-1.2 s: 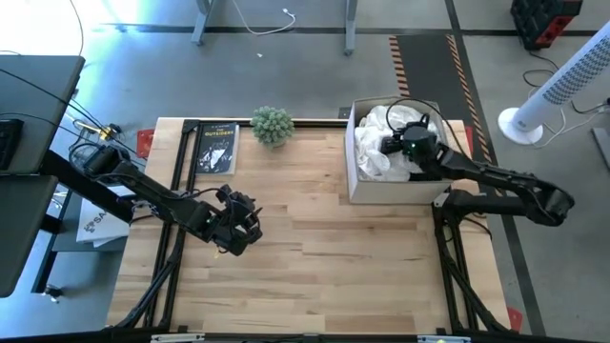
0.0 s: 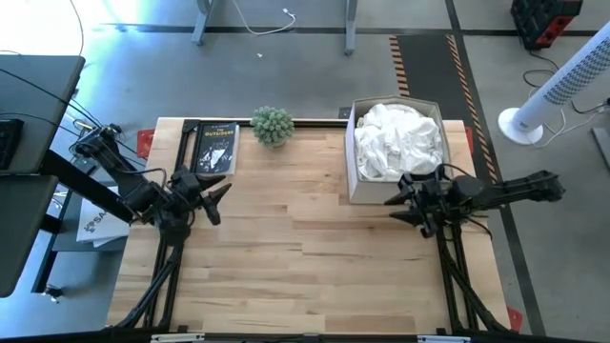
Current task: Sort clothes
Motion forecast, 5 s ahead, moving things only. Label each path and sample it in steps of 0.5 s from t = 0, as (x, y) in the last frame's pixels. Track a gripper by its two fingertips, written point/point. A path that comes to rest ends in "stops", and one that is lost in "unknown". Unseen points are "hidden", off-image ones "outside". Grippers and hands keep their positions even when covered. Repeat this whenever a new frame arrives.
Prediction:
robot's left gripper: (225, 175)/(231, 183) (219, 174)/(221, 177) (236, 187)/(236, 187) (240, 177)/(240, 177) (241, 177)/(241, 177) (241, 177)/(241, 177) (238, 174)/(238, 174) (238, 175)/(238, 175) (238, 174)/(238, 174) (239, 180)/(239, 180) (239, 205)/(239, 206)
robot's right gripper: (389, 214)/(384, 204) (391, 218)/(385, 207) (390, 217)/(385, 206) (385, 217)/(381, 206) (375, 209)/(376, 200) (376, 215)/(376, 208) (389, 207)/(385, 200) (384, 200)/(384, 190) stops

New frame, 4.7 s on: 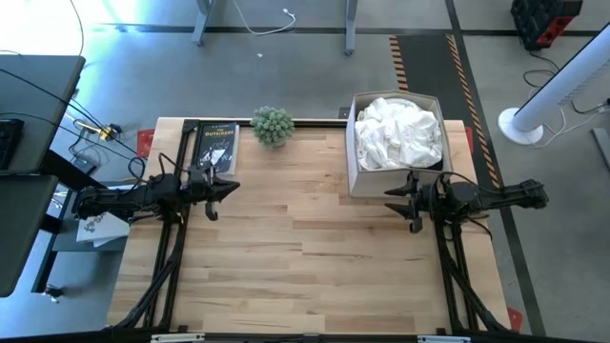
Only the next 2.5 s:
robot's left gripper: (240, 184)/(240, 184) (232, 219)/(232, 219) (239, 203)/(239, 203) stops

